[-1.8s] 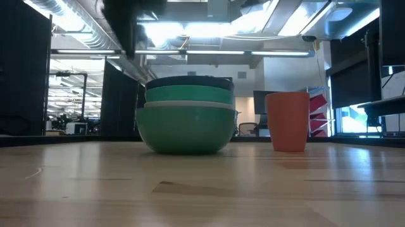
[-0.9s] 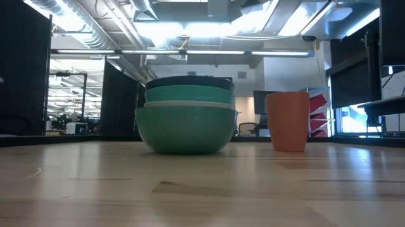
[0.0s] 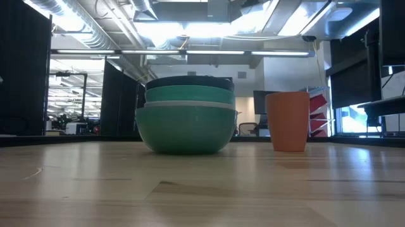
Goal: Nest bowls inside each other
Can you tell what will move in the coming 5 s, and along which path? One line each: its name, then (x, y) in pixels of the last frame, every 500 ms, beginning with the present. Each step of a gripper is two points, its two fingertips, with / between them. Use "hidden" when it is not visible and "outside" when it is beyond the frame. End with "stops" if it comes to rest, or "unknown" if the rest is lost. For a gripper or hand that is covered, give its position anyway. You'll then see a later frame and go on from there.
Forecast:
robot's right gripper: outside outside outside outside outside outside (319, 11)/(319, 11) (320, 30)/(320, 30) (321, 51)/(321, 51) (318, 56)/(318, 56) (318, 56)/(318, 56)

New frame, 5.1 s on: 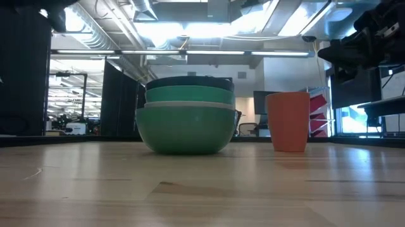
robot's left gripper: outside (101, 14)/(101, 14) (108, 42)/(108, 42) (109, 61)/(109, 61) (109, 61)/(109, 61) (109, 61)/(109, 61) (107, 59)/(107, 59) (97, 50)/(97, 50) (102, 54)/(102, 54) stops

